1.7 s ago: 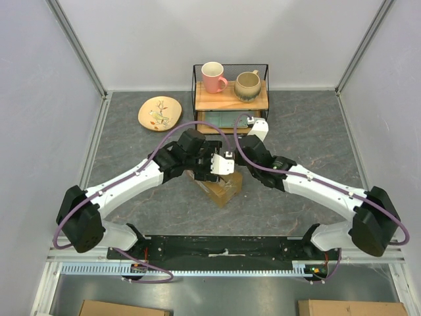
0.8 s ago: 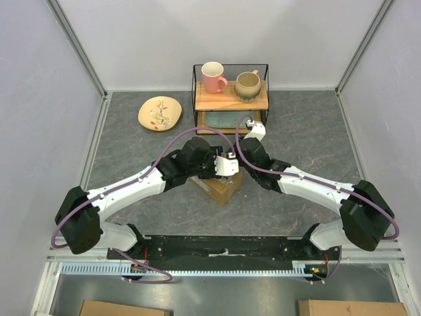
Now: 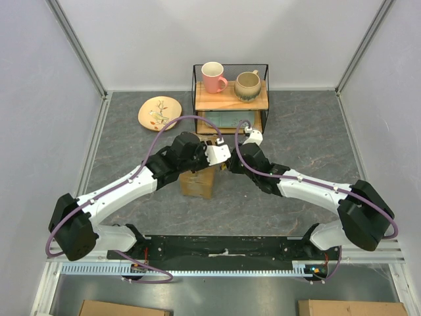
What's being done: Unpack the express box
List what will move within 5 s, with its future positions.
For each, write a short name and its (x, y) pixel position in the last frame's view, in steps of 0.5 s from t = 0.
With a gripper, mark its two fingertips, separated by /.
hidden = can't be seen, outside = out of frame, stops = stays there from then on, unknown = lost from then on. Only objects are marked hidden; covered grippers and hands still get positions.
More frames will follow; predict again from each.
taped cardboard box: (199, 166) (196, 165) (192, 165) (191, 165) (191, 165) (191, 165) (192, 165) (192, 165) (192, 165) (190, 167) (189, 168)
yellow utility knife: (228, 164) (228, 163) (228, 162) hidden hidden hidden (178, 208) (184, 211) (179, 213) (174, 213) (174, 213)
robot's left gripper: (205, 151)/(208, 158) (197, 149)/(198, 151) (164, 141)/(169, 147) (169, 131)/(177, 139) (178, 126)/(185, 133) (182, 129)/(190, 137) (184, 128)/(192, 136) (185, 125)/(193, 133) (199, 121)/(205, 128) (196, 128)/(201, 135) (190, 130)/(196, 137)
robot's right gripper: (226, 160)/(228, 160) (233, 161)/(234, 161) (228, 158)/(229, 158) (188, 192)/(188, 190) (174, 191)/(174, 190) (170, 195)/(170, 194) (178, 211)/(178, 210) (180, 210)/(179, 210) (174, 214)/(174, 214) (171, 213)/(170, 213) (170, 207)/(169, 207)

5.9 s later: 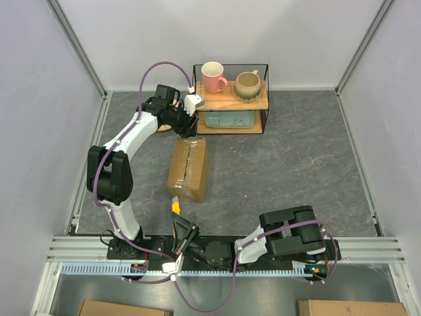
taped cardboard box: (188, 169) (188, 169) (188, 169) (188, 169) (188, 169) (188, 169) (188, 169) (189, 169) (191, 168) (196, 171) (202, 174)
yellow utility knife: (176, 215) (176, 215) (173, 212) (170, 209) (169, 208) (170, 208) (171, 206) (173, 205) (175, 204) (177, 202) (178, 201)
robot's left gripper: (190, 127)/(196, 135) (190, 128)/(196, 135) (190, 127)/(196, 134) (190, 128)/(196, 134) (190, 128)/(195, 133) (190, 130)/(195, 135) (190, 131)/(194, 136) (190, 131)/(194, 135) (188, 128)/(194, 135) (188, 135)/(197, 147) (217, 143)/(222, 163)
robot's right gripper: (171, 214)/(171, 214) (171, 214)/(171, 214) (169, 211)/(169, 210) (166, 207)/(165, 207) (165, 206)/(165, 206) (166, 206)/(165, 206) (168, 203)/(167, 202) (169, 202)/(169, 201) (172, 201)/(172, 201) (174, 198)/(174, 197) (175, 197)/(175, 196)

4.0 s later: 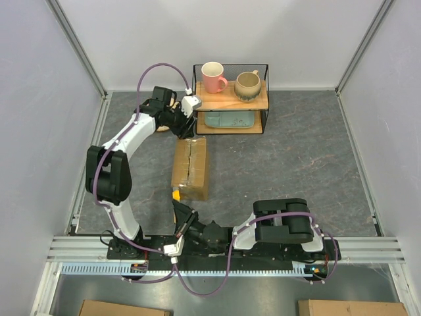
taped cardboard box: (191, 168) (197, 171) (203, 174) (207, 176) stops
yellow utility knife: (176, 204) (177, 202) (178, 201) (179, 200) (181, 201) (184, 202) (187, 204) (191, 207) (194, 209) (199, 210) (205, 213)
robot's left gripper: (187, 127)/(194, 135) (189, 136)/(198, 149) (216, 143)/(221, 162) (223, 155)/(224, 175) (226, 168)/(224, 189) (227, 167)/(223, 188) (227, 167)/(223, 188) (226, 166)/(222, 187) (227, 167)/(222, 187) (227, 167)/(223, 187) (224, 164)/(220, 185)
robot's right gripper: (172, 201)/(172, 200) (174, 198)/(174, 197) (175, 197)/(175, 196) (176, 197)/(175, 197) (177, 198)/(177, 197) (180, 199)/(180, 198) (184, 203)/(184, 202) (189, 205)/(189, 204) (191, 205)/(191, 204) (195, 207)/(195, 206) (201, 209)/(201, 209)

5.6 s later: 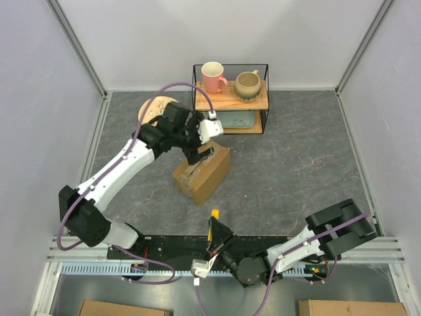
taped cardboard box: (203, 172) (203, 172) (194, 182) (186, 191) (183, 197) (183, 197) (183, 197) (184, 198) (183, 197) (179, 194) (178, 193)
yellow utility knife: (212, 224) (255, 164) (253, 157) (252, 150) (247, 156) (240, 165) (234, 174) (237, 170) (238, 168) (233, 161) (223, 152)
robot's left gripper: (201, 136)/(208, 158) (206, 152)/(214, 170) (207, 155)/(214, 174) (189, 181)/(183, 203) (188, 183)/(177, 206) (199, 172)/(198, 194) (199, 172)/(203, 192) (209, 177)/(208, 196) (206, 171)/(203, 194) (203, 169)/(200, 185) (199, 176)/(195, 192)
robot's right gripper: (209, 218)/(210, 217) (251, 155)/(253, 154) (269, 126)/(271, 127) (250, 140)/(251, 140) (246, 155)/(247, 155) (236, 155)/(236, 155) (229, 172)/(229, 173) (228, 173)/(228, 173) (230, 168)/(230, 168) (225, 162)/(226, 162) (215, 147)/(215, 147)

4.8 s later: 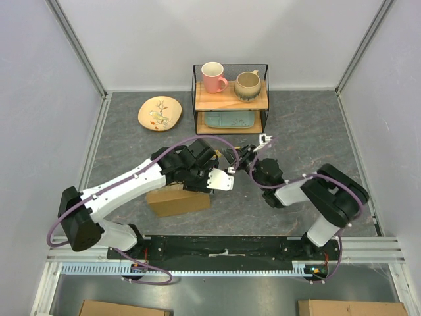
yellow utility knife: (228, 151) (215, 155) (207, 154) (207, 163) (208, 167) (206, 165) (217, 159) (230, 152) (237, 161) (231, 168) (225, 165)
robot's left gripper: (200, 170)/(198, 185) (199, 179)/(195, 196) (191, 164)/(189, 183) (190, 166)/(189, 184) (192, 170)/(189, 188) (190, 174)/(188, 192) (189, 162)/(189, 178) (187, 171)/(187, 181) (183, 167)/(184, 175) (182, 167)/(183, 174) (183, 145)/(189, 169)
robot's right gripper: (221, 149)/(222, 149) (205, 155)/(206, 155) (196, 156)/(197, 155) (198, 168)/(198, 167) (202, 171)/(202, 171) (194, 167)/(195, 167) (196, 183)/(197, 183) (216, 158)/(217, 157) (239, 159)/(240, 159) (225, 165)/(225, 166) (219, 160)/(220, 161)

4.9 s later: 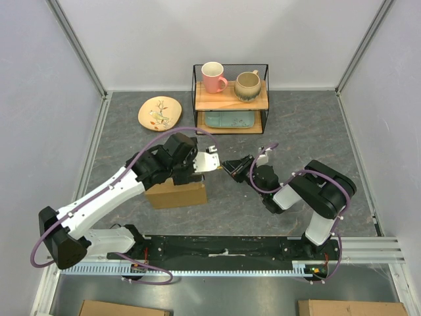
taped cardboard box: (176, 186) (175, 186) (175, 186) (175, 186) (174, 186) (175, 185) (181, 182) (185, 180) stops
yellow utility knife: (225, 165) (222, 160) (221, 158) (221, 158) (220, 159) (223, 161) (228, 163) (234, 164) (239, 162) (233, 165) (231, 168)
robot's left gripper: (182, 149)/(187, 172) (186, 157)/(191, 181) (186, 168)/(190, 191) (185, 165)/(190, 188) (186, 166)/(190, 189) (186, 170)/(189, 190) stops
robot's right gripper: (220, 162)/(221, 163) (217, 155)/(217, 156) (216, 155)/(217, 156) (215, 156)/(215, 157) (214, 157)/(214, 157) (217, 160)/(217, 161) (221, 161)/(221, 162) (230, 161)/(230, 162) (234, 160)/(234, 161) (228, 163)/(228, 163) (226, 168)/(226, 169)

